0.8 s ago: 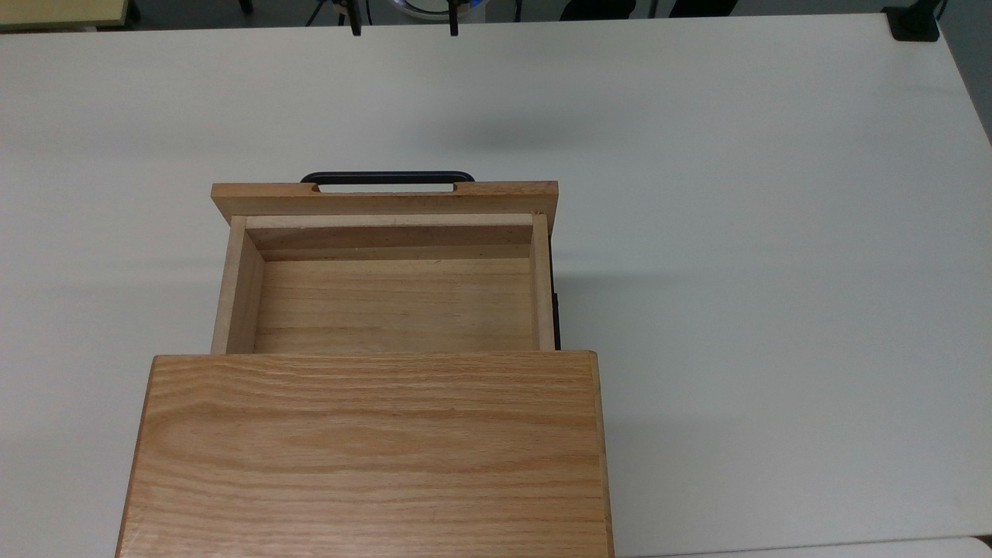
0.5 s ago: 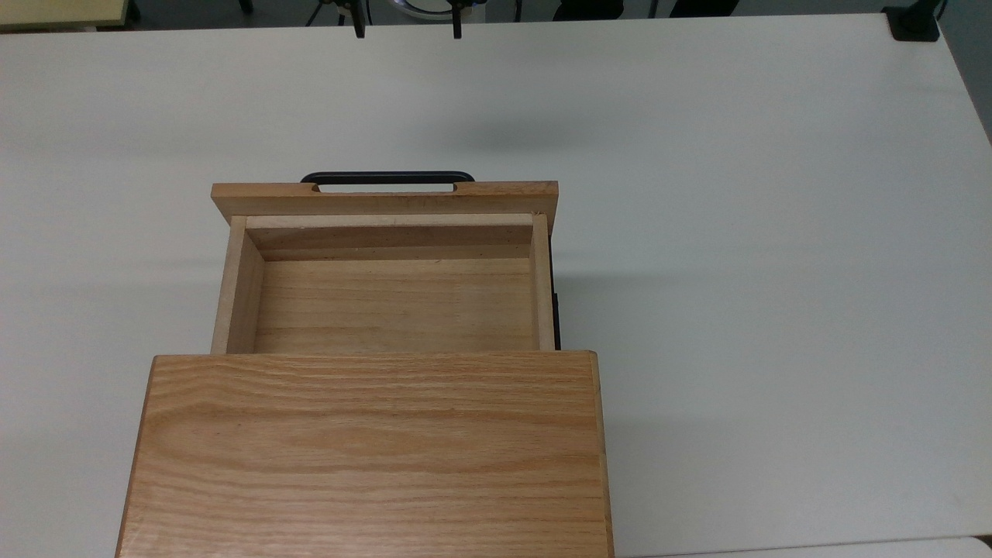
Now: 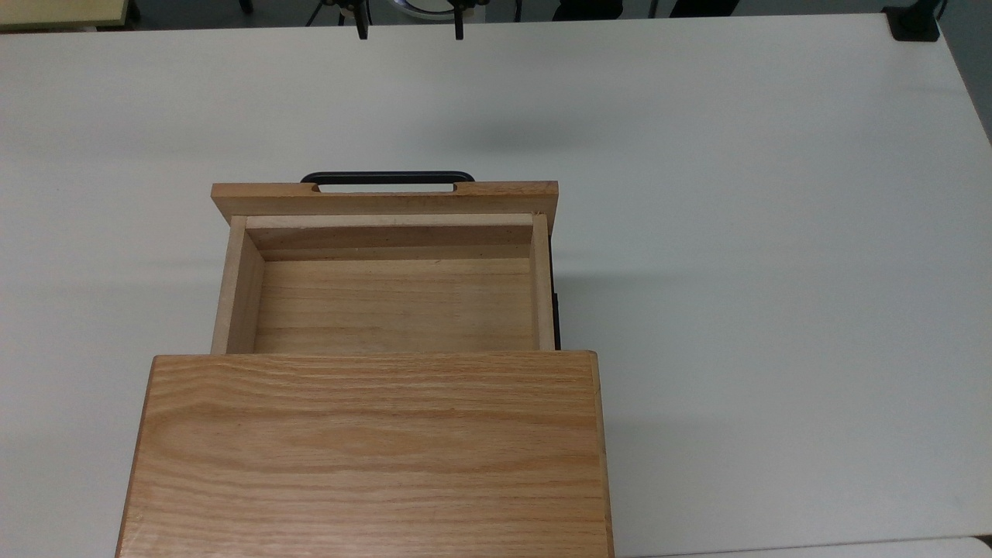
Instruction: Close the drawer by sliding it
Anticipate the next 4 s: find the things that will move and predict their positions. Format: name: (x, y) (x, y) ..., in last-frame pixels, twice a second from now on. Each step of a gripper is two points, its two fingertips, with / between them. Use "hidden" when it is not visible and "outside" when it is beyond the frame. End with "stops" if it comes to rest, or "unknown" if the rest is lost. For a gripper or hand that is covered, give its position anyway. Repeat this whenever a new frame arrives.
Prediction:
wooden drawer with black handle: (389, 307) (389, 307) (389, 307) (389, 307) (385, 348) (379, 430) (377, 464) stops
gripper: (370, 35)/(457, 35) (403, 49)/(429, 49) (414, 91)/(417, 91) (399, 168)/(400, 168) (391, 252)/(392, 251) (375, 341)/(376, 341) (369, 379)/(370, 379) (393, 328)/(394, 328) (389, 181)/(390, 181)

